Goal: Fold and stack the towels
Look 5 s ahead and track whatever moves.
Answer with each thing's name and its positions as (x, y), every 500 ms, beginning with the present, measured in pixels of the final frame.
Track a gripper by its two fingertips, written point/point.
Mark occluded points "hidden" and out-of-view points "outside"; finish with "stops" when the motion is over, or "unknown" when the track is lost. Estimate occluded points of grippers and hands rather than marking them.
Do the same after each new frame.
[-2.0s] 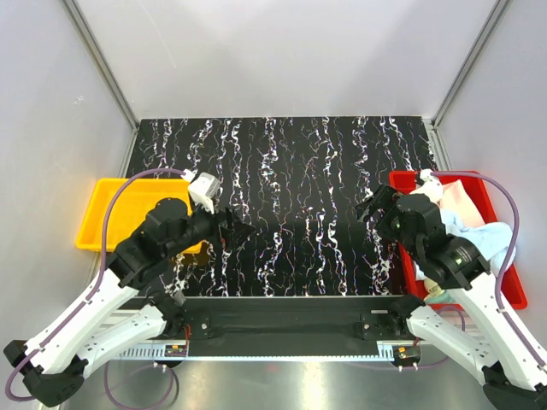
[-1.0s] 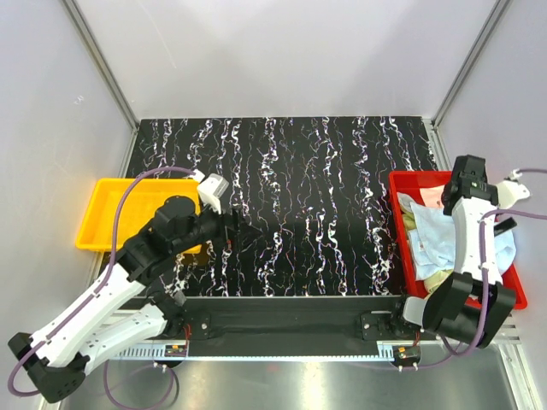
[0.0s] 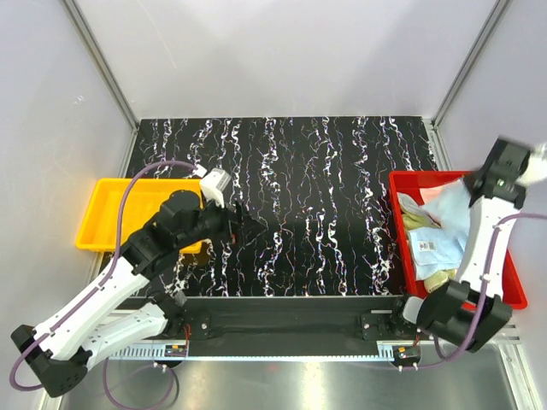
light blue towel: (450, 229) (341, 167) (305, 205) (301, 220) (301, 220) (301, 220) (302, 224) (302, 231) stops
robot's left gripper: (241, 216)/(265, 225) (207, 172)/(237, 172) (203, 183)/(233, 177) (232, 160)/(252, 154) (246, 181)/(262, 177) (257, 184)/(257, 184) (256, 239)/(259, 239) (249, 171)/(263, 169) (277, 191)/(288, 191) (282, 196)/(293, 196) (279, 195)/(290, 194)
robot's right gripper: (472, 182)/(472, 182) (359, 77)/(359, 77) (307, 241)/(315, 243) (317, 161)/(328, 163) (325, 181)/(335, 183) (328, 155)/(328, 155) (330, 204)/(330, 204) (331, 197)/(342, 200) (337, 215)/(345, 225) (337, 218)/(343, 228) (340, 224)/(345, 234)

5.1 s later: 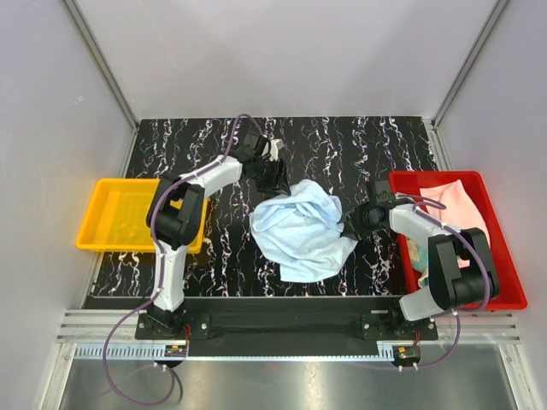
light blue towel: (302, 231) (302, 231) (303, 228) (304, 236) (304, 236) (304, 236) (304, 236) (305, 225) (307, 171) (296, 174) (307, 180)
robot's left gripper: (279, 193)/(290, 193) (282, 198)/(294, 198) (280, 202)/(280, 202) (291, 230)/(300, 230) (266, 178)/(277, 177) (278, 211)/(287, 212) (280, 213)/(284, 214) (280, 189)/(280, 189) (254, 86)/(254, 86) (218, 114)/(218, 114) (244, 95)/(245, 96)
robot's right gripper: (340, 224)/(344, 234) (341, 224)/(341, 224) (339, 177)/(339, 177) (358, 216)/(358, 216) (363, 216)/(363, 216) (361, 213)/(361, 213) (361, 214)/(361, 214) (360, 197)/(360, 197) (377, 85)/(377, 85) (415, 146)/(415, 146) (413, 118)/(413, 118)

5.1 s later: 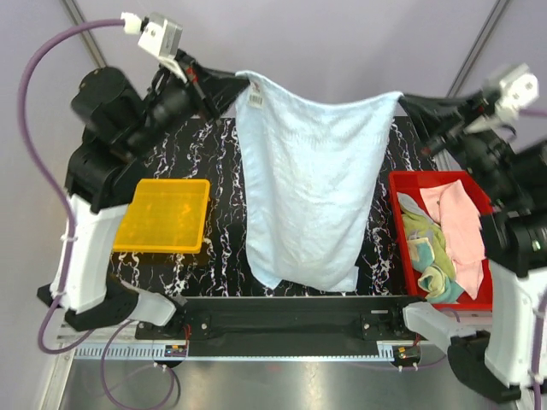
light blue towel: (309, 181) (290, 152) (288, 135) (292, 129) (313, 165) (307, 181) (297, 171) (296, 179) (296, 194) (296, 202) (296, 206)
robot's left gripper: (245, 76)/(245, 76) (237, 50)/(237, 50) (248, 59)/(249, 59) (244, 69)/(244, 69) (221, 83)/(221, 83) (248, 52)/(248, 52) (254, 68)/(254, 68) (255, 112)/(256, 112) (254, 138)/(254, 138) (248, 168)/(249, 168) (252, 205)/(253, 206)
robot's right gripper: (401, 93)/(401, 93) (350, 58)/(350, 58) (344, 52)/(344, 52) (373, 82)/(373, 82) (443, 117)/(443, 117) (384, 50)/(384, 50) (353, 72)/(353, 72) (346, 113)/(346, 113) (354, 138)/(354, 138) (349, 177)/(349, 177) (350, 207)/(350, 207)

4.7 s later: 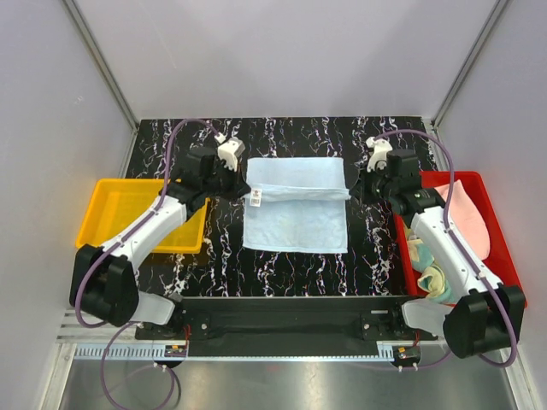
robot's left gripper: (249, 188)/(249, 188) (254, 221)/(255, 222) (237, 226)/(250, 228) (244, 239)/(255, 239) (250, 227)/(262, 227) (248, 237)/(259, 238) (237, 239)/(250, 237) (244, 231)/(261, 226) (235, 252)/(246, 249) (236, 245)/(252, 239) (243, 241)/(251, 237)
robot's right gripper: (351, 192)/(351, 192) (349, 221)/(349, 221) (347, 232)/(355, 234) (345, 235)/(352, 237) (344, 242)/(351, 245) stops

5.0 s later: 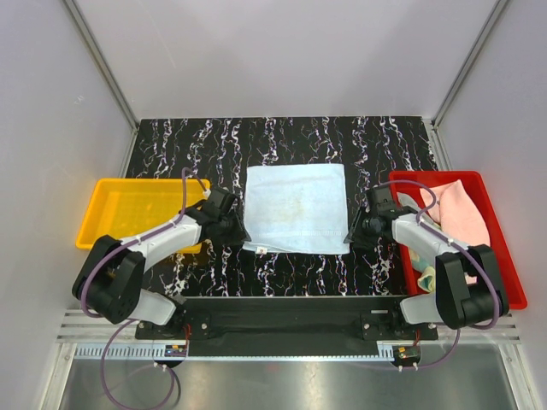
robot's left gripper: (244, 241)/(250, 239) (245, 242)/(245, 242) (246, 238)/(246, 238) (245, 227)/(245, 227) (242, 164)/(242, 164) (247, 240)/(247, 240) (243, 232)/(248, 231) (242, 240)/(249, 237) (246, 236)/(252, 234) (247, 237)/(252, 235) (250, 233)/(250, 233)
robot's right gripper: (345, 241)/(353, 245) (346, 246)/(348, 247) (348, 243)/(348, 243) (346, 228)/(346, 228) (337, 157)/(337, 157) (342, 234)/(342, 234) stops

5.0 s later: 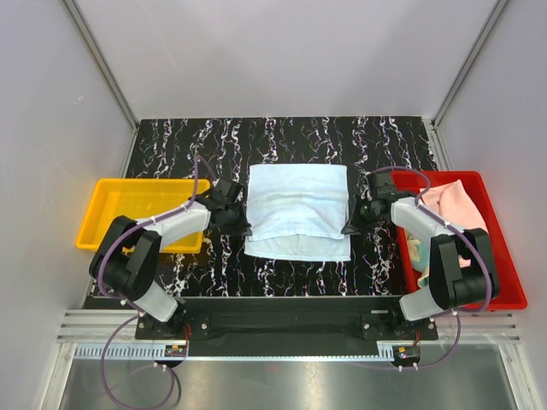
robot's left gripper: (250, 233)/(250, 233) (247, 232)/(247, 232) (246, 242)/(246, 242) (246, 239)/(246, 239) (245, 255)/(245, 255) (245, 254)/(245, 254) (247, 250)/(247, 250) (249, 237)/(249, 237) (248, 238)/(248, 238) (246, 240)/(248, 239) (240, 245)/(250, 242)
robot's right gripper: (343, 232)/(343, 232) (354, 234)/(354, 234) (348, 252)/(348, 252) (349, 244)/(349, 244) (350, 259)/(350, 259) (345, 264)/(345, 264) (341, 244)/(341, 244) (348, 234)/(348, 234) (352, 255)/(352, 255) (348, 253)/(356, 257) (343, 258)/(350, 263)

